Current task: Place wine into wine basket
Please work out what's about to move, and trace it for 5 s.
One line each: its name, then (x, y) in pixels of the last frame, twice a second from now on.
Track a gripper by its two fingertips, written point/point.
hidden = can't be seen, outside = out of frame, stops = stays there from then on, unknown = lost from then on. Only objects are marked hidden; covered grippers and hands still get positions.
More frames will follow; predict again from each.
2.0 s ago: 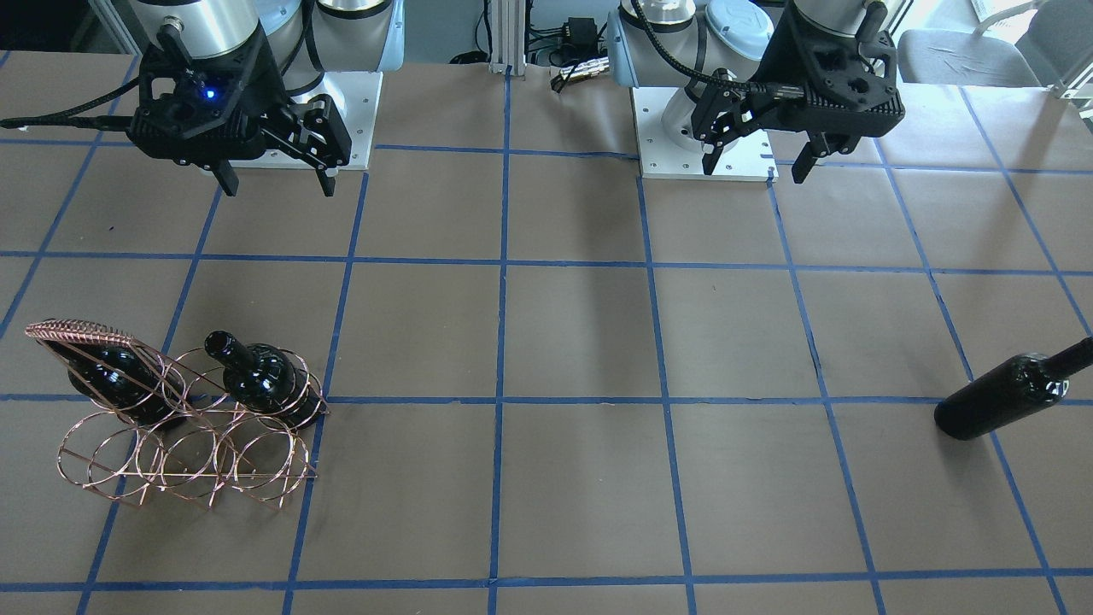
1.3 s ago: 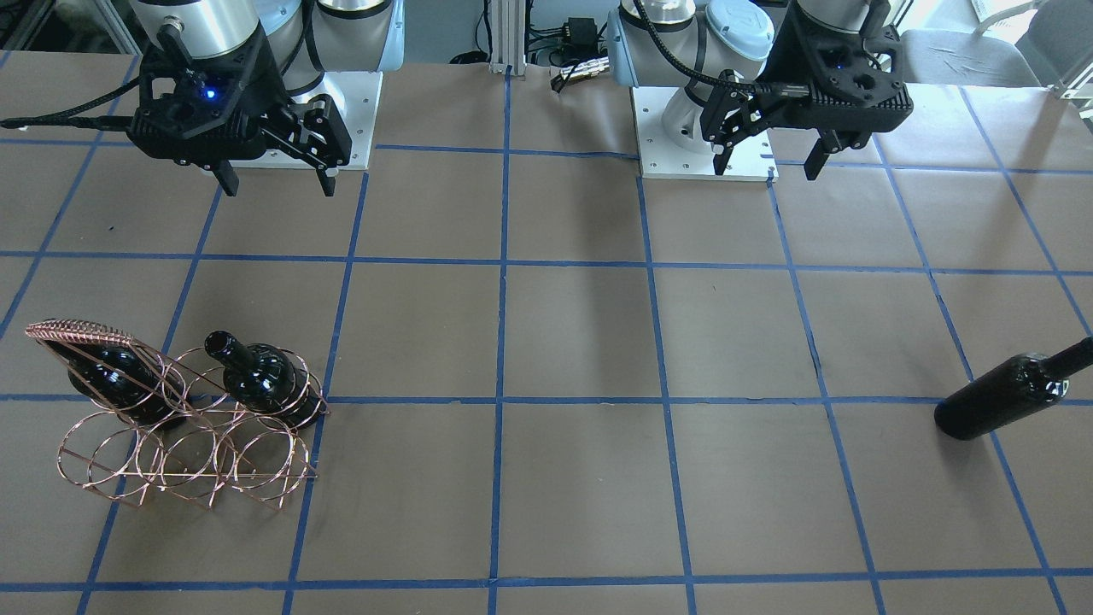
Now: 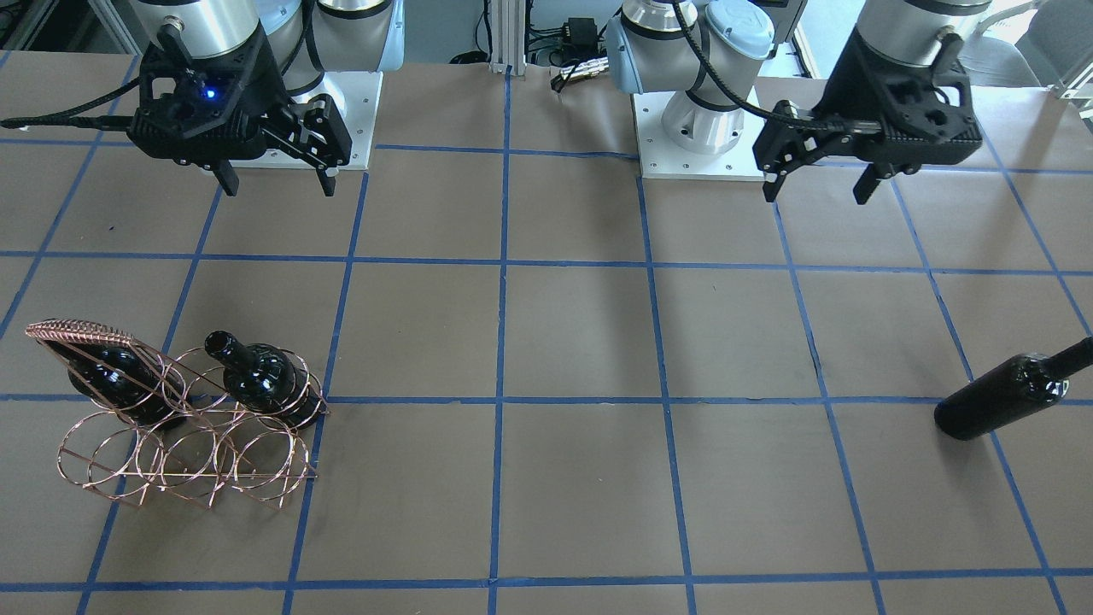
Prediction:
dark wine bottle: (1009, 391) (1009, 391) (1009, 391) (1009, 391) (1009, 391) (1009, 391) (1009, 391) (1009, 391) (1009, 391) (989, 392) (953, 393)
robot's left gripper: (854, 198)/(771, 196) (1014, 241)/(935, 248) outside/(1029, 285) outside/(1045, 289) outside/(1078, 313) outside/(1087, 359) outside/(1059, 375) outside/(1048, 369) (1089, 364)/(1049, 367) (1073, 358)/(1051, 360) (1078, 353)/(1055, 355)

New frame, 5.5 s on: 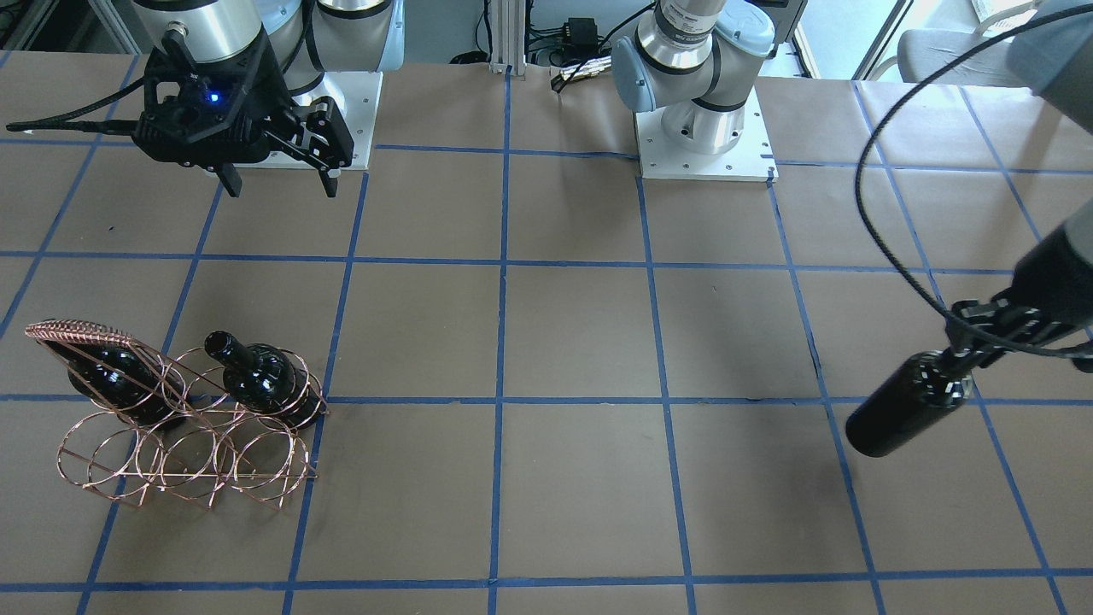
dark wine bottle: (919, 395) (769, 348) (662, 306) (649, 275) (642, 261) stops
robot's left gripper: (981, 358)/(955, 360) (787, 322)/(761, 321) (687, 270)/(663, 267) (675, 239)/(652, 236) (672, 232)/(650, 229) (671, 235)/(649, 232) (705, 213)/(642, 208) (805, 206)/(731, 213) (928, 226)/(857, 242) (944, 223)/(871, 242) (944, 217)/(871, 236)
robot's right gripper: (332, 190)/(242, 188) (331, 190)/(242, 188) (331, 190)/(241, 188) (331, 190)/(241, 188) (331, 190)/(242, 188) (331, 190)/(242, 188) (331, 190)/(241, 188) (334, 190)/(245, 189) (326, 208)/(235, 208) (360, 206)/(272, 205) (484, 221)/(402, 219)

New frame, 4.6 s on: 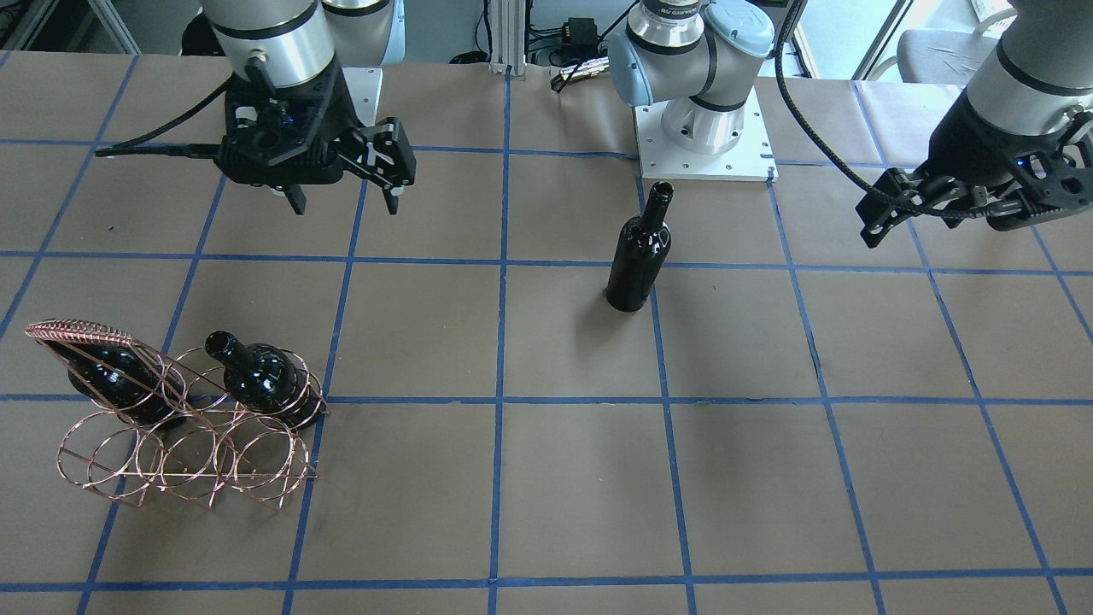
robot's right gripper: (394, 208)/(307, 206) (520, 220)/(443, 219) (616, 216)/(542, 216) (675, 205)/(604, 206) (684, 210)/(616, 209) (684, 211)/(620, 209) (677, 215)/(627, 214) (672, 218)/(631, 217) (668, 221)/(628, 220) (667, 223)/(636, 222) (662, 220)/(639, 220)

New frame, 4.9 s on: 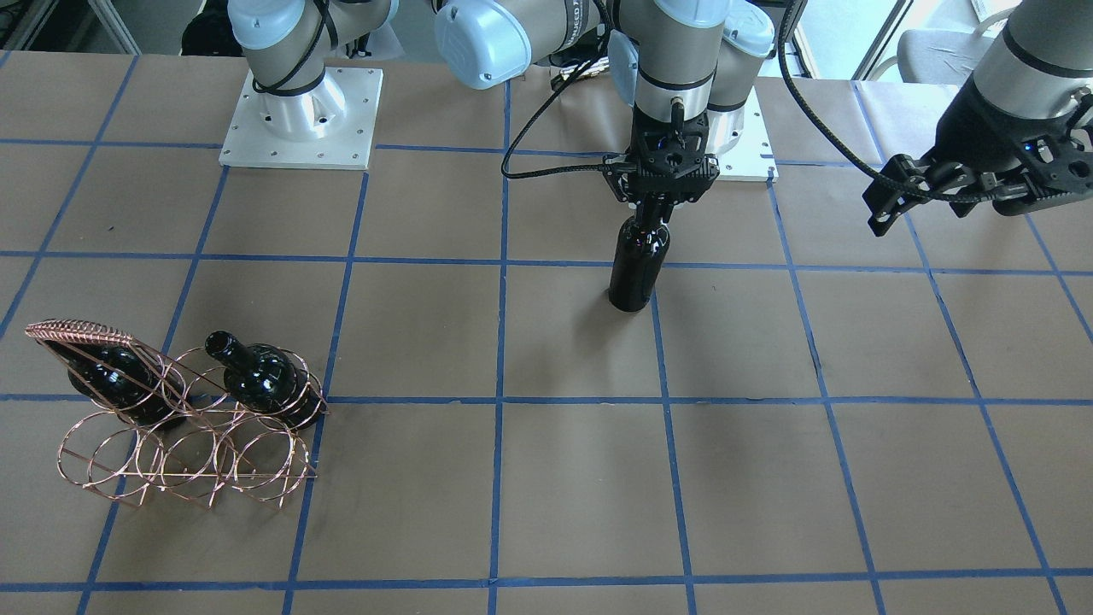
dark wine bottle: (640, 256) (546, 234) (452, 213) (358, 201) (260, 234) (163, 267) (134, 297) (140, 325) (148, 334) (155, 342) (158, 345)
robot's left gripper: (952, 211)/(878, 229) (952, 211)/(877, 229) (923, 222)/(848, 236) (854, 225)/(777, 234) (802, 210)/(724, 212) stops
robot's right gripper: (663, 222)/(639, 221) (649, 204)/(625, 204) (545, 164)/(517, 164) (347, 136)/(313, 134) (173, 148)/(134, 149) (104, 199)/(64, 202) (103, 242)/(64, 246) (104, 273)/(64, 277) (115, 285)/(76, 290) (118, 294)/(81, 300) (121, 298)/(84, 304)

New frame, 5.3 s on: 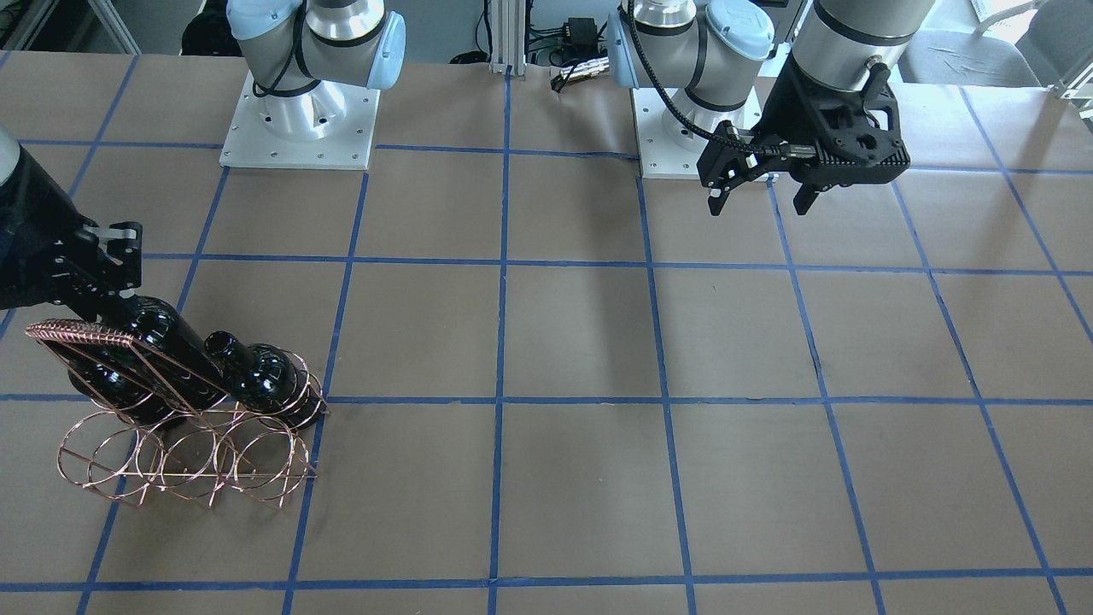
dark wine bottle: (161, 347) (170, 357) (176, 362) (181, 366) stops
robot's right gripper: (126, 302)/(89, 307) (134, 321)/(99, 327) (153, 343)/(120, 348) (163, 345)/(131, 351) (166, 346)/(134, 350) (168, 348)/(137, 350) (172, 347)/(143, 346) (175, 345)/(141, 344) (178, 312)/(91, 302) (278, 234)/(187, 219) (330, 197)/(238, 190)

